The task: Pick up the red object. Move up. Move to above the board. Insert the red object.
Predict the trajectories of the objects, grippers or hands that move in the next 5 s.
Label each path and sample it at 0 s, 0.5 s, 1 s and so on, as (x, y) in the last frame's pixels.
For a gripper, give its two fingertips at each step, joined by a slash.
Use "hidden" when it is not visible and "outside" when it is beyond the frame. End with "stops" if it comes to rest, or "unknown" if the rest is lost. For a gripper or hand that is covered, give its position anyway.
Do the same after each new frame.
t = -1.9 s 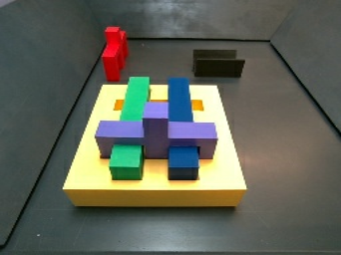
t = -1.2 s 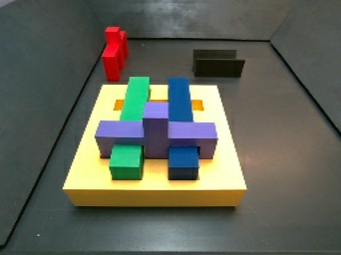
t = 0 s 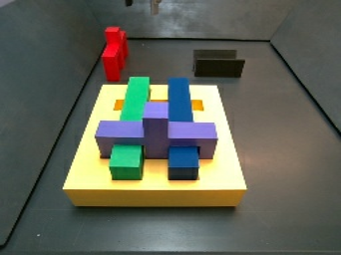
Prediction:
white robot gripper: (129, 5)/(155, 14) (124, 11)/(142, 23) (120, 17)/(131, 30) (118, 24)/(118, 37) (116, 29)/(109, 42) (115, 35)/(107, 48) (113, 35)/(107, 48) (114, 34)/(108, 46) (115, 33)/(109, 46) (115, 33)/(110, 44) (114, 35)/(111, 43)

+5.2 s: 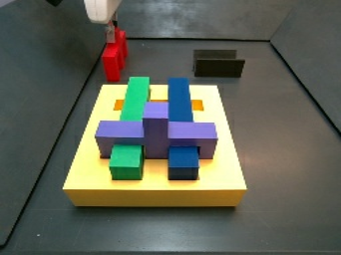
red three-pronged block: (115, 53) (115, 53) (114, 53) (111, 48) (108, 26) hidden (172, 1) (182, 1) (171, 0) (163, 1) (160, 5)
white robot gripper: (114, 35)/(111, 42) (114, 35)/(111, 42) (114, 35)/(110, 42) (111, 29)/(107, 36) (108, 6)/(103, 13) outside outside outside outside outside outside

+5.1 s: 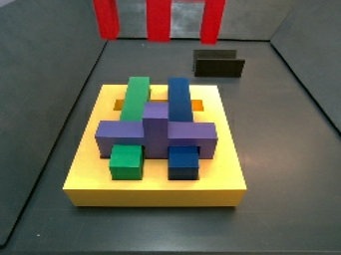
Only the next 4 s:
red three-pronged block: (159, 6) (160, 39) (159, 56) (157, 61) (157, 68) (156, 74) (157, 80) (157, 84) (158, 92)
white robot gripper: outside (145, 20)/(174, 21) (145, 42)/(172, 42) (144, 47)/(170, 47) (143, 54)/(169, 55) (143, 62)/(168, 62) (144, 69)/(168, 67) (144, 73)/(168, 72) (147, 81)/(170, 80)

